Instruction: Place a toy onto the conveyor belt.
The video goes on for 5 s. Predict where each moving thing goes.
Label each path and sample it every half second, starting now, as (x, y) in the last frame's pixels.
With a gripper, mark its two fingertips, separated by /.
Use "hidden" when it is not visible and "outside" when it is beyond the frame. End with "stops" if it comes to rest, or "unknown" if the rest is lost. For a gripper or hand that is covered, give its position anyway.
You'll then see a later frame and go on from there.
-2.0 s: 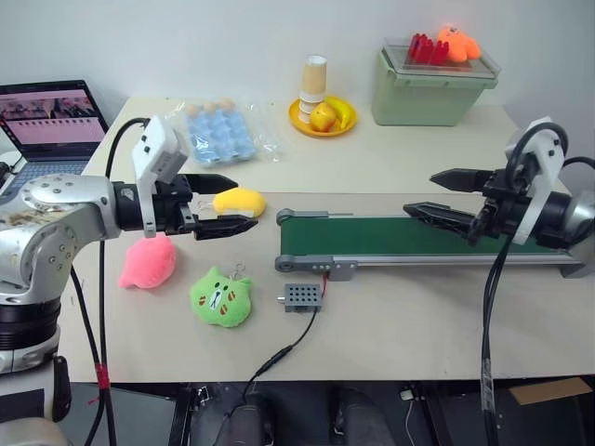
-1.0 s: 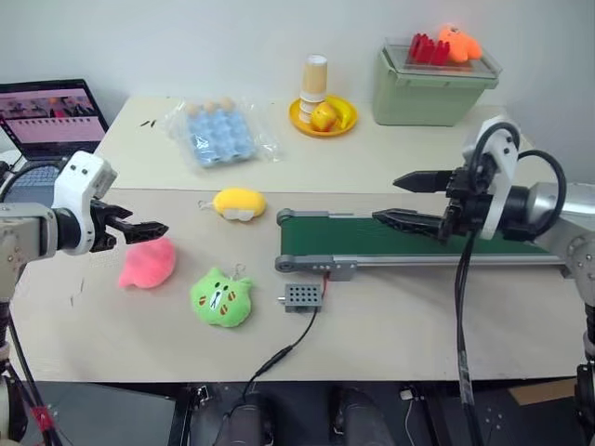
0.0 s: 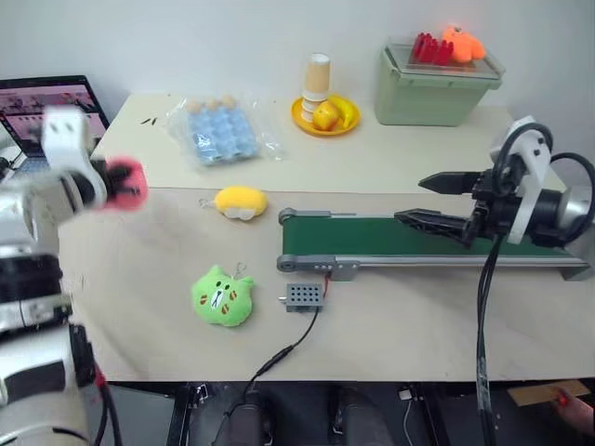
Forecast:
pink plush toy: (118, 184) (234, 136) (303, 129) (319, 146) (318, 148) (320, 143) (324, 160) (327, 190) (331, 219) (359, 223) (399, 226)
left gripper: (128, 170)/(139, 191) (233, 118)/(242, 122) (297, 110)/(306, 108) (314, 128)/(324, 126) (314, 128)/(324, 127) (317, 122)/(328, 120) (295, 131)/(312, 135) (275, 156)/(289, 170) (256, 181)/(265, 205) (253, 195)/(261, 223) (252, 203)/(259, 232)
right gripper: (417, 183)/(394, 215) (371, 162)/(341, 173) (349, 149)/(315, 149) (344, 153)/(312, 154) (340, 152)/(314, 154) (336, 146)/(325, 149) (337, 160)/(331, 165) (340, 186)/(338, 195) (344, 212)/(345, 224) (343, 207)/(341, 231) (347, 197)/(342, 235)

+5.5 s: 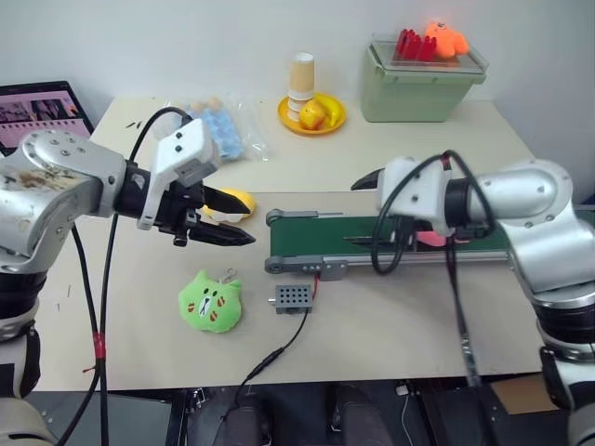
pink plush toy: (439, 229) (491, 229) (541, 229) (563, 229) hidden hidden hidden hidden hidden hidden hidden
green plush cat toy: (211, 303) (211, 303) (211, 303) (212, 301) (215, 290) (212, 195) (306, 202) (318, 233) (337, 221) (362, 229) (390, 231)
left gripper: (251, 211)/(257, 241) (229, 240)/(235, 267) (221, 272)/(225, 300) (216, 291)/(218, 313) (213, 286)/(217, 295) (208, 188)/(216, 198) (303, 192)/(308, 204) (312, 228)/(314, 240) (324, 202)/(314, 244) (311, 188)/(311, 232) (294, 177)/(297, 219)
right gripper: (351, 188)/(343, 239) (371, 187)/(361, 226) (384, 193)/(373, 229) (394, 196)/(383, 235) (401, 194)/(388, 233) (398, 200)/(386, 239) (401, 216)/(381, 255) (416, 217)/(393, 257) (420, 218)/(398, 258) (418, 213)/(396, 253) (418, 212)/(398, 252)

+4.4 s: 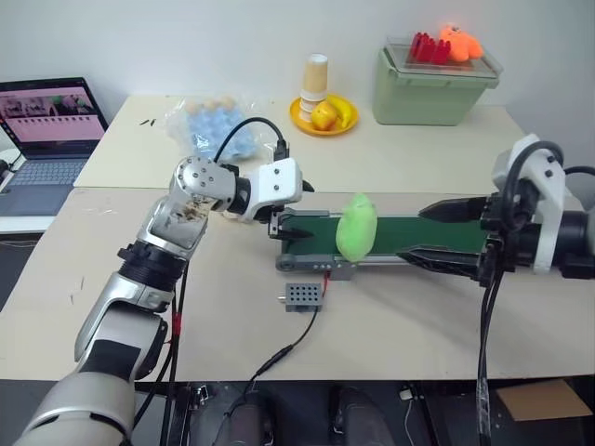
green plush cat toy: (356, 229) (385, 231) (438, 231) (490, 231) (549, 232) hidden hidden hidden hidden hidden hidden
yellow plush toy: (240, 203) (240, 203) (240, 203) (240, 203) (240, 203) (240, 203) (242, 197) (248, 183) (246, 182) (248, 182) (231, 178)
left gripper: (314, 190)/(314, 235) (297, 179)/(300, 222) (291, 175)/(295, 219) (259, 165)/(277, 202) (224, 163)/(248, 193) (214, 189)/(234, 217) (218, 201)/(226, 211) (225, 176)/(229, 180) (229, 163)/(232, 167) (228, 151)/(231, 155) (235, 138)/(238, 141)
right gripper: (417, 214)/(396, 254) (418, 212)/(398, 252) (414, 212)/(394, 252) (413, 208)/(393, 247) (415, 199)/(394, 238) (416, 195)/(394, 233) (417, 193)/(393, 230) (415, 194)/(391, 230) (410, 196)/(387, 233) (402, 198)/(382, 234) (397, 196)/(376, 232)

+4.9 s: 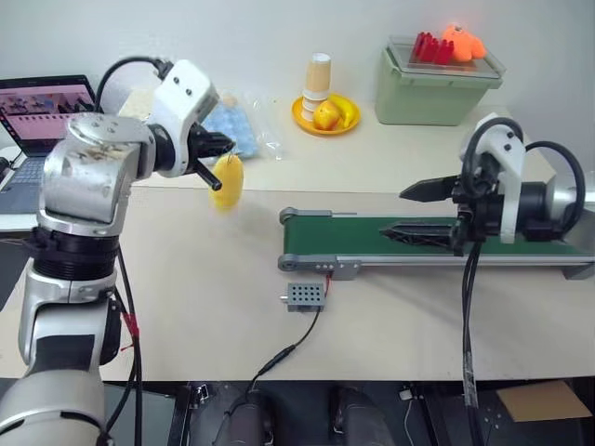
yellow plush toy: (227, 182) (248, 163) (256, 192) (237, 209) (218, 221) (216, 223) (216, 224) (217, 224) (218, 201) (238, 161) (288, 193)
left gripper: (232, 140)/(235, 144) (244, 126)/(247, 130) (238, 164)/(241, 167) (222, 202)/(226, 205) (202, 227)/(217, 240) (198, 151)/(234, 177) (204, 189)/(235, 215) (208, 217)/(232, 240) (208, 205)/(225, 224) (224, 166)/(242, 186) (273, 190)/(284, 213)
right gripper: (399, 195)/(378, 231) (388, 201)/(368, 234) (384, 197)/(363, 231) (383, 196)/(364, 230) (381, 196)/(363, 230) (384, 195)/(366, 229) (390, 191)/(370, 224) (394, 188)/(372, 220) (394, 186)/(373, 219) (397, 191)/(375, 222) (415, 196)/(388, 228)

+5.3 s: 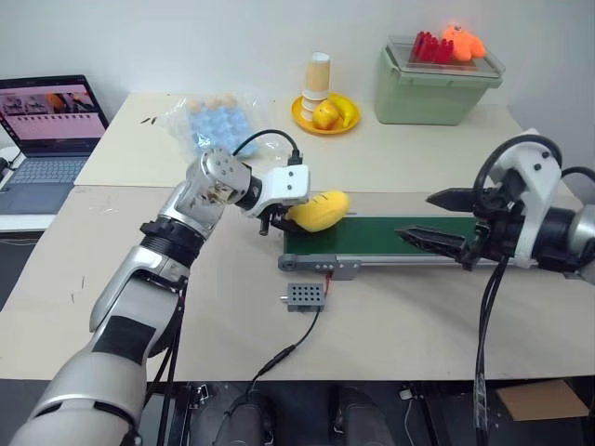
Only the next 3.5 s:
yellow plush toy: (318, 212) (356, 219) (414, 219) (457, 218) hidden hidden hidden hidden
left gripper: (302, 204)/(310, 230) (316, 199)/(313, 239) (304, 174)/(313, 210) (270, 151)/(293, 186) (231, 161)/(260, 191) (249, 173)/(275, 205) (260, 170)/(285, 205) (263, 164)/(287, 198)
right gripper: (426, 200)/(395, 231) (430, 202)/(398, 232) (438, 199)/(405, 229) (446, 200)/(414, 227) (443, 193)/(413, 217) (466, 181)/(432, 205) (473, 166)/(437, 191) (474, 154)/(438, 178)

